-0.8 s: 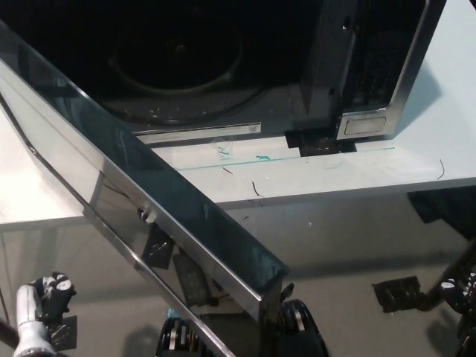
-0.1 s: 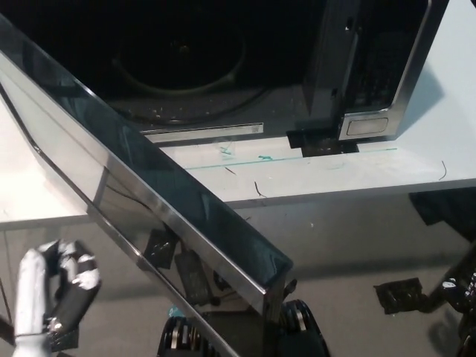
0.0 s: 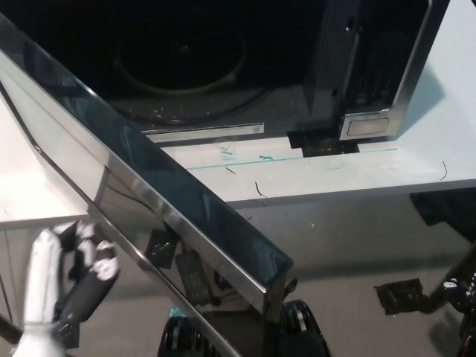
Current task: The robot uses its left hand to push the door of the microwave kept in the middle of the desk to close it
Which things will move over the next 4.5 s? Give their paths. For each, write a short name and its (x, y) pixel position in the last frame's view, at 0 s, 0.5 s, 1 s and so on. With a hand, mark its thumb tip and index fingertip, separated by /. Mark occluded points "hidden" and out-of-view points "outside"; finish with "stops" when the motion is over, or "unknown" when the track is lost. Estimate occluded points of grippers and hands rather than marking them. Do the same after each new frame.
black glass and steel microwave door: (132, 186) (173, 144) (180, 100) (182, 78) (175, 72) (174, 74) stops
left robot hand: (97, 226)/(83, 254) (166, 180)/(150, 202) (161, 128)/(145, 145) (158, 87)/(143, 104) (144, 66)/(130, 85) (119, 160)/(105, 183) (96, 245)/(84, 266) (83, 293)/(73, 310) (80, 296)/(72, 311) (77, 296)/(69, 310)
right robot hand: (455, 268)/(470, 283) (456, 270)/(470, 284) (462, 281)/(470, 296) (465, 289)/(472, 304) (460, 288)/(470, 302) (462, 287)/(471, 301) (461, 286)/(470, 300) (461, 283)/(470, 298) (462, 279)/(471, 295) (461, 279)/(471, 294)

